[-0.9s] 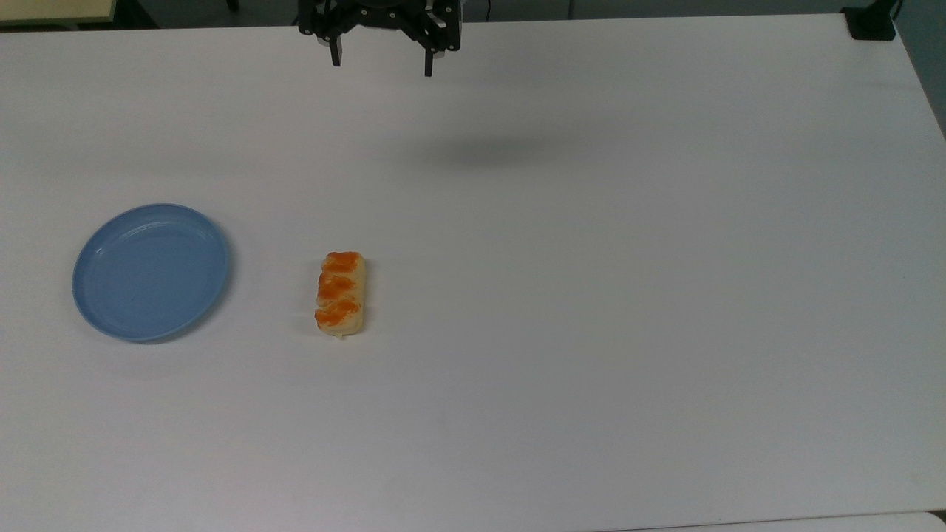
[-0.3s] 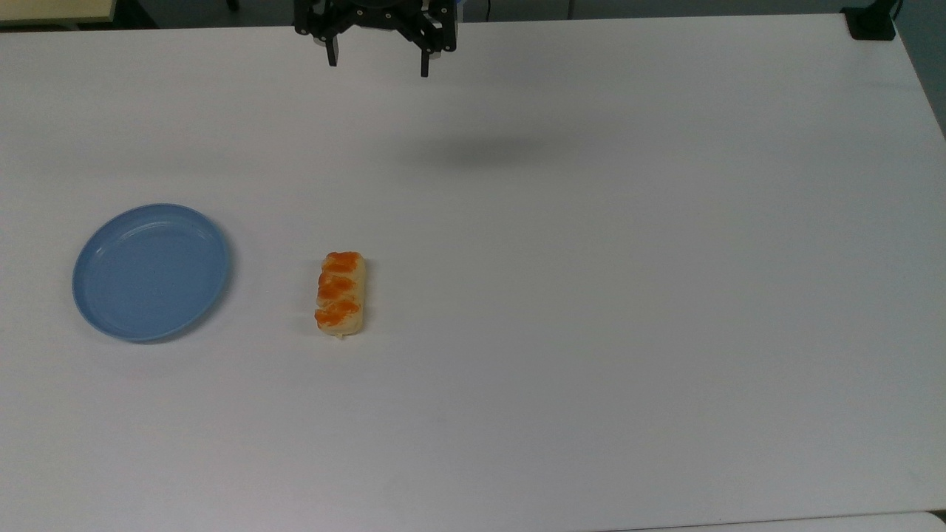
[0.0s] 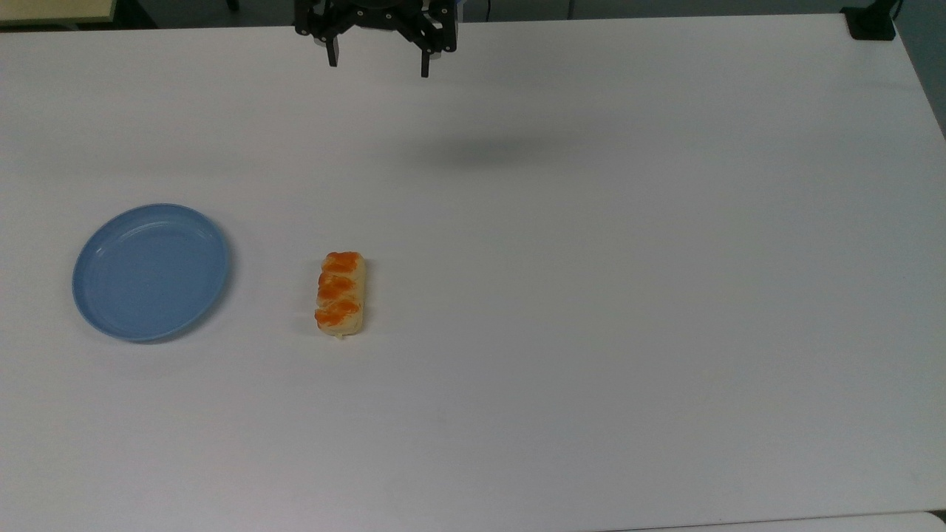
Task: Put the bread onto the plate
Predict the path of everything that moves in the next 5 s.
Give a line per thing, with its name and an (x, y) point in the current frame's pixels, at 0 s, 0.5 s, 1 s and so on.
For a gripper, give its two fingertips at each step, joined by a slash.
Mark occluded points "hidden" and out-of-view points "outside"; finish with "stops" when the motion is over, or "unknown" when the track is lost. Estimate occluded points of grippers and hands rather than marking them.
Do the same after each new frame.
golden bread loaf: (340, 294) (340, 294) (340, 294) (340, 294) (326, 291) (255, 271) (162, 273) (148, 277) stops
gripper: (338, 59)/(420, 69) (313, 133)/(392, 144) (319, 244)/(388, 255) (307, 276)/(371, 287) (331, 294)/(359, 299) (232, 256)/(261, 258) (120, 252)/(152, 252) (108, 271)/(173, 269) (164, 200)/(248, 202) (327, 84)/(412, 95) (308, 62)/(394, 72)

